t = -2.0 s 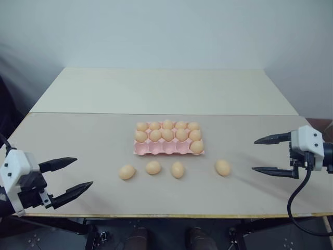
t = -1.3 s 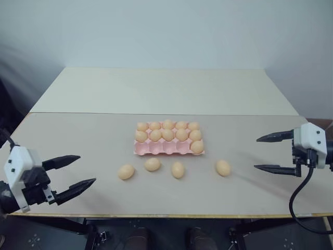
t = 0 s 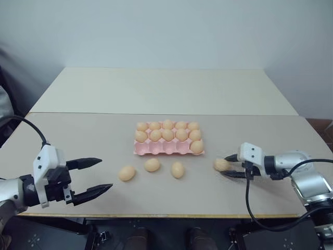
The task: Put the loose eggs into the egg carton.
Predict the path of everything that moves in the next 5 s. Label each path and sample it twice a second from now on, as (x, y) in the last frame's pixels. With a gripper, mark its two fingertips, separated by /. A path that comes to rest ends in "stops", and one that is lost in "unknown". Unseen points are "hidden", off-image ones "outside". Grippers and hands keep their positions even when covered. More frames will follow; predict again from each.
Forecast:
beige egg: (222, 165) (216, 156) (219, 152) (218, 150) (216, 146) (213, 144) (211, 132) (198, 133) (187, 140) (177, 146) (177, 146)
left gripper: (102, 160)/(113, 184) (106, 158)/(115, 183) (108, 157)/(117, 183) (112, 155)/(120, 181) (116, 154)/(124, 180) (116, 155)/(124, 181) (117, 155)/(124, 182) (115, 158)/(122, 185) (112, 162)/(119, 189) (102, 168)/(109, 196) (89, 165)/(95, 196)
right gripper: (224, 159)/(220, 172) (225, 158)/(222, 172) (227, 148)/(223, 166) (221, 138)/(215, 157) (217, 137)/(211, 155) (215, 139)/(209, 149) (213, 126)/(207, 138) (203, 128)/(198, 143) (199, 136)/(195, 156) (201, 150)/(201, 176) (203, 152)/(201, 179)

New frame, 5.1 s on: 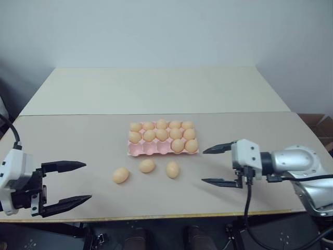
beige egg: (173, 170) (171, 169) (171, 169) (171, 165) (166, 155) (158, 146) stops
left gripper: (86, 165)/(92, 196) (88, 166)/(94, 196) (89, 167)/(96, 198) (89, 167)/(97, 198) (89, 166)/(97, 196) (89, 166)/(97, 196) (82, 168)/(94, 193) (75, 169)/(91, 191) (79, 167)/(97, 186) (106, 165)/(120, 183) (121, 165)/(130, 179)
right gripper: (203, 152)/(201, 180) (184, 154)/(182, 179) (172, 157)/(170, 180) (167, 157)/(165, 175) (163, 145)/(160, 163) (158, 132)/(153, 153) (174, 144)/(172, 168) (190, 156)/(191, 182) (201, 163)/(203, 190) (204, 158)/(204, 185) (206, 155)/(204, 182)

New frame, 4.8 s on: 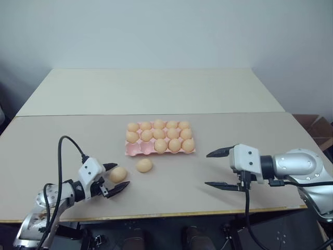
beige egg: (118, 175) (118, 174) (104, 171) (125, 155) (140, 144) (133, 149) (136, 148) (136, 148) (135, 148) (135, 146) (135, 145)
left gripper: (118, 164)/(130, 181) (125, 165)/(131, 175) (113, 162)/(119, 171) (133, 147)/(139, 157) (149, 133)/(156, 148) (127, 137)/(136, 156) (99, 155)/(107, 179) (122, 157)/(129, 180) (137, 156)/(145, 176) (149, 155)/(155, 174) (147, 158)/(151, 172)
right gripper: (206, 156)/(204, 183) (207, 154)/(204, 180) (208, 155)/(204, 181) (211, 156)/(206, 182) (214, 156)/(208, 181) (216, 154)/(209, 180) (224, 156)/(218, 182) (222, 155)/(218, 181) (222, 155)/(217, 181) (223, 153)/(216, 179) (223, 152)/(216, 178)

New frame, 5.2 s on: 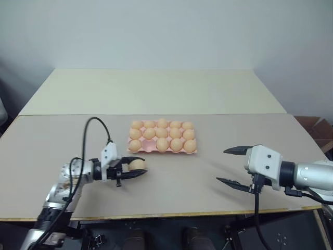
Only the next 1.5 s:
beige egg: (137, 166) (145, 139) (147, 143) (147, 145)
left gripper: (145, 160)/(148, 170) (150, 129)/(155, 140) (144, 130)/(151, 146) (134, 131)/(143, 152)

